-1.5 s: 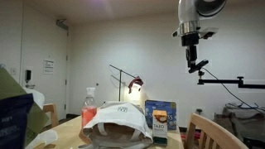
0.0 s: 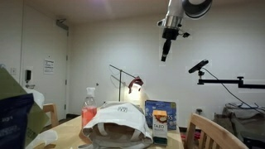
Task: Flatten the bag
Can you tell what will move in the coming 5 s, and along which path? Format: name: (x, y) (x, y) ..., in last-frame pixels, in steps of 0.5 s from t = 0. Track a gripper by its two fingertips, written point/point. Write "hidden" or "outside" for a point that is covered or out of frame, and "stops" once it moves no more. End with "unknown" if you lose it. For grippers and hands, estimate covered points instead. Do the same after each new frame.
gripper: (163, 58)/(163, 61) (151, 62)/(150, 65) (147, 66)/(147, 70) (147, 67)/(147, 70) (137, 72)/(137, 74) (123, 77)/(123, 77) (120, 79)/(120, 79) (120, 89)/(120, 89) (118, 102)/(119, 102) (119, 113)/(119, 113) (121, 121)/(121, 121)

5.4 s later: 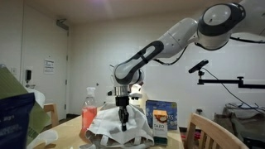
gripper: (124, 130)/(124, 130) (125, 134)/(125, 134) (125, 135)/(125, 135) (125, 131)/(125, 131) (122, 99)/(122, 99) (121, 98)/(122, 98) (125, 111)/(125, 111) (128, 115)/(128, 116) (128, 119)/(128, 119) (128, 120)/(129, 120) (130, 128)/(130, 129)

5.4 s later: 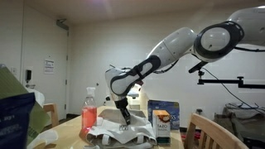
gripper: (128, 124)/(128, 124) (120, 96)/(120, 96) (123, 101)/(123, 101) (127, 110)/(127, 110) (128, 114)/(128, 115) (130, 121)/(130, 121) (131, 127)/(131, 127) (129, 124)/(129, 124) (123, 98)/(123, 98) (128, 101)/(128, 101) (131, 111)/(131, 111)

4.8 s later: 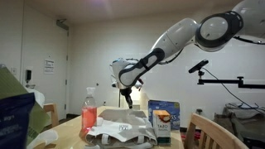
Tazo tea box: (162, 127) (162, 127) (162, 127) (162, 127) (162, 127) (162, 127) (163, 127) (163, 127) (163, 127) (164, 128) (167, 128)
gripper: (130, 107)/(131, 107) (130, 111)/(130, 111) (123, 109)/(123, 110) (122, 112)/(122, 113) (122, 120)/(122, 120) (123, 128)/(123, 128) (122, 122)/(122, 123) (123, 106)/(123, 106) (127, 113)/(127, 113) (132, 118)/(132, 118) (137, 119)/(137, 119)

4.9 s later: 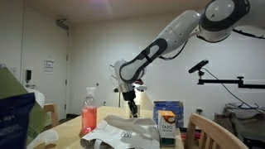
white canvas tote bag: (123, 135) (125, 135) (126, 136) (126, 136) (126, 136) (126, 136) (126, 136) (126, 136) (123, 139) (123, 141) (122, 142)
Tazo tea box: (167, 128) (169, 128) (171, 129) stops
gripper: (136, 118)/(136, 119) (140, 119)/(140, 119) (143, 120)/(143, 120) (139, 120)/(139, 120) (136, 118)/(136, 119) (135, 118)/(135, 118) (136, 118)/(136, 118) (140, 115)/(141, 115) (139, 126)/(139, 126) (140, 138)/(140, 138) (140, 137)/(140, 137)

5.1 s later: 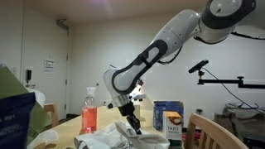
gripper: (139, 135)/(139, 135) (135, 120)/(135, 120) (148, 119)/(148, 119) (161, 132)/(161, 132) (168, 134)/(168, 134) (167, 130)/(167, 130) (161, 131)/(161, 131) (154, 133)/(155, 133) (152, 141)/(152, 141) (152, 143)/(152, 143) (157, 138)/(157, 138)

